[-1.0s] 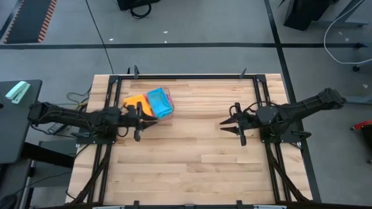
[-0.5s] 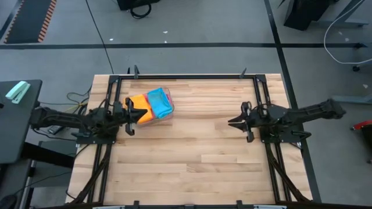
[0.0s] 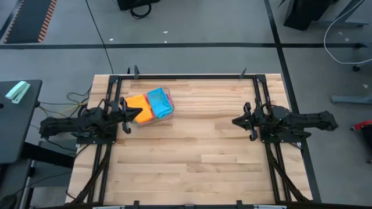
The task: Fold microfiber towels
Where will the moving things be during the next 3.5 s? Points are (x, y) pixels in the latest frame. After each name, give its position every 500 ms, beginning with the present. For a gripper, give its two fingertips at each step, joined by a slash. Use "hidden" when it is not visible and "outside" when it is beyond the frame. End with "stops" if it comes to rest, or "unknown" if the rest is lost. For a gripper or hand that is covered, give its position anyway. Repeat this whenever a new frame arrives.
robot's right gripper: (232, 122)/(231, 120) (231, 115)/(231, 113) stops

